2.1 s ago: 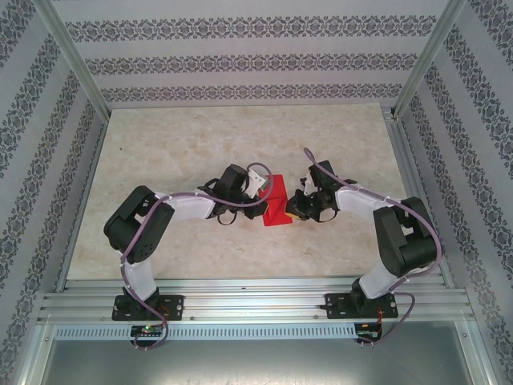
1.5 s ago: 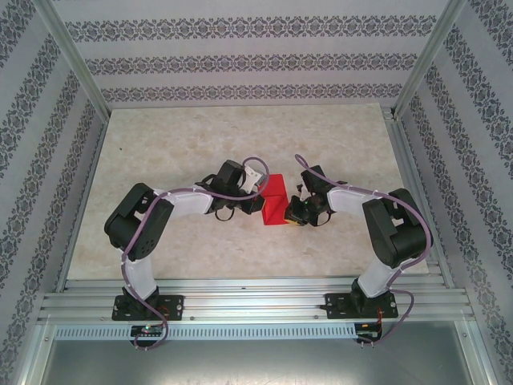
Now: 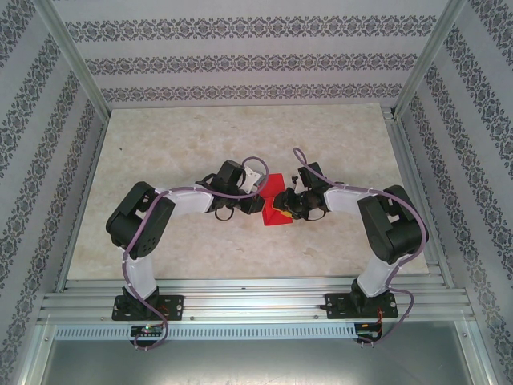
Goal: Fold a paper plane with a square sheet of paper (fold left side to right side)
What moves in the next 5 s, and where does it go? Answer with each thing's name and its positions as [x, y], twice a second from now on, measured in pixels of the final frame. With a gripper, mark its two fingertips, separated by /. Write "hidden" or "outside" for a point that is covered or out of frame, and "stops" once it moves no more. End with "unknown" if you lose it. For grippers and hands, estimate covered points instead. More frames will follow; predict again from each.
robot's right gripper: [273, 208]/[280, 212] [273, 208]/[280, 213] [273, 208]/[280, 213] [273, 208]/[280, 213] [275, 210]/[282, 215] [278, 213]/[282, 216] [279, 215]/[284, 218] [279, 215]/[284, 218] [280, 212]/[284, 215] [270, 199]/[273, 202] [269, 204]/[273, 206]

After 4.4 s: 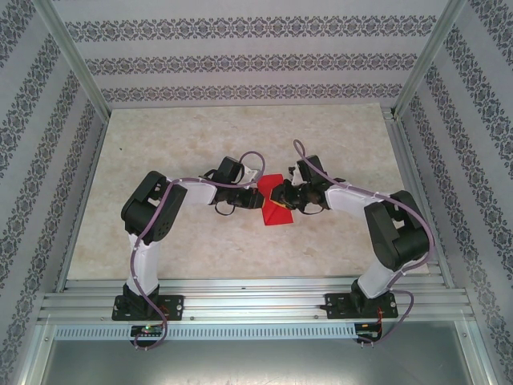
robot's left gripper: [264, 204]/[265, 204] [264, 204]/[265, 204] [264, 204]/[265, 204] [264, 204]/[265, 204] [259, 205]/[263, 206] [270, 214]/[272, 215] [272, 220]/[273, 221] [269, 224]/[271, 225] stops
robot's right gripper: [270, 199]/[274, 201] [269, 203]/[273, 205] [271, 205]/[274, 208] [272, 208]/[276, 210] [272, 209]/[276, 211] [272, 209]/[276, 211] [272, 209]/[276, 211] [273, 208]/[276, 210] [272, 207]/[272, 208] [274, 207]/[276, 208] [288, 194]/[290, 194]

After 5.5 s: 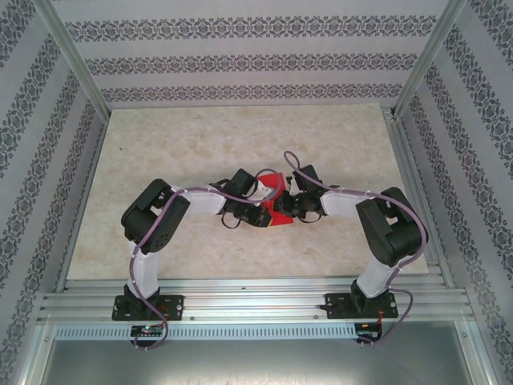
robot's left gripper: [270, 224]/[270, 225] [269, 225]/[270, 225] [262, 231]/[263, 232] [265, 224]/[266, 225] [268, 223]/[270, 224] [268, 224]/[269, 224] [268, 224]/[269, 225] [268, 224]/[269, 225] [263, 214]/[269, 216] [260, 204]/[268, 204] [269, 201]/[269, 201]
robot's right gripper: [274, 209]/[276, 210] [271, 210]/[273, 210] [272, 210]/[274, 211] [272, 209]/[273, 210] [272, 209]/[274, 210] [269, 214]/[269, 214] [270, 214]/[271, 214] [288, 195]/[289, 195] [287, 191]/[292, 194] [285, 199]/[291, 203] [284, 200]/[291, 204]

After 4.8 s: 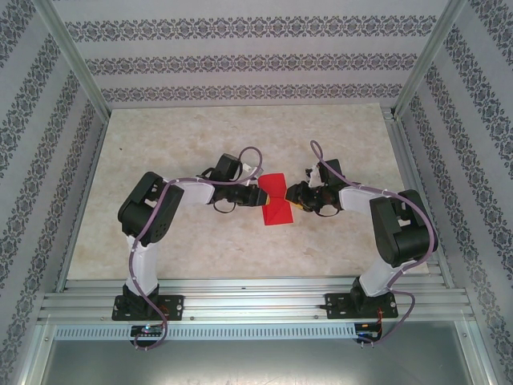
red paper sheet: [276, 199] [275, 198] [275, 198] [274, 197] [270, 165] [267, 142] [263, 143] [262, 158] [257, 181] [256, 185] [256, 185]
robot's left gripper: [267, 202]/[269, 202] [265, 205]/[266, 205] [264, 205]/[264, 205] [249, 195]/[258, 194] [242, 181]/[253, 175] [257, 162]/[260, 158] [259, 163]/[259, 163] [247, 182]/[248, 182] [238, 189]/[240, 190] [259, 189]/[273, 195] [231, 182]/[243, 178]
robot's right gripper: [284, 198]/[290, 202] [282, 198]/[288, 203] [274, 201]/[280, 206] [272, 199]/[275, 201] [271, 175]/[271, 175] [265, 145]/[265, 145] [267, 146]/[267, 148] [315, 156]/[324, 162] [333, 182]/[344, 189] [320, 185]/[330, 191] [264, 169]/[274, 173]

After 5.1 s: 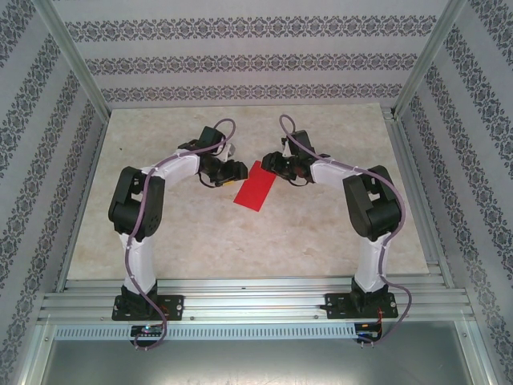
robot's left gripper: [233, 182]/[246, 178] [236, 187]/[249, 182] [244, 187]/[254, 182] [245, 185]/[253, 182] [247, 182]/[252, 180] [246, 185]/[251, 183] [246, 185]/[250, 183] [250, 184]/[250, 184] [254, 185]/[254, 185] [254, 185]/[254, 185] [241, 172]/[249, 168]
robot's right gripper: [263, 166]/[272, 170] [265, 170]/[274, 174] [265, 170]/[274, 174] [266, 169]/[275, 173] [267, 169]/[276, 173] [266, 168]/[276, 172] [266, 168]/[276, 172] [269, 169]/[281, 173] [252, 215]/[267, 204] [249, 202]/[258, 194] [256, 202]/[256, 202]

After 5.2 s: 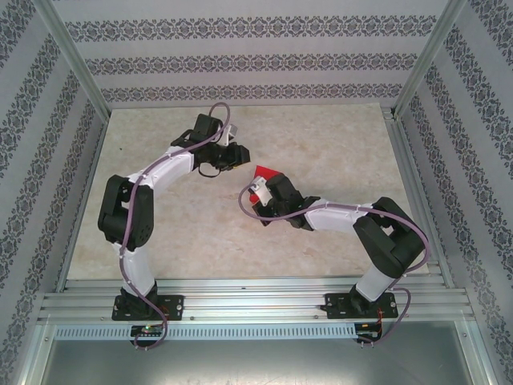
robot's left gripper: [245, 163]/[250, 161] [270, 176]/[273, 174] [270, 182]/[272, 180] [270, 182]/[272, 181] [270, 182]/[273, 181] [270, 182]/[273, 181] [270, 182]/[273, 181] [261, 174]/[268, 172] [267, 186]/[271, 184] [264, 198]/[269, 196] [263, 200]/[267, 199]
robot's right gripper: [255, 207]/[255, 207] [262, 209]/[262, 209] [270, 203]/[270, 203] [273, 199]/[273, 199] [274, 201]/[274, 201] [276, 202]/[276, 202] [275, 202]/[275, 202] [275, 202]/[275, 202] [273, 201]/[273, 201] [273, 201]/[273, 201] [272, 200]/[277, 200]

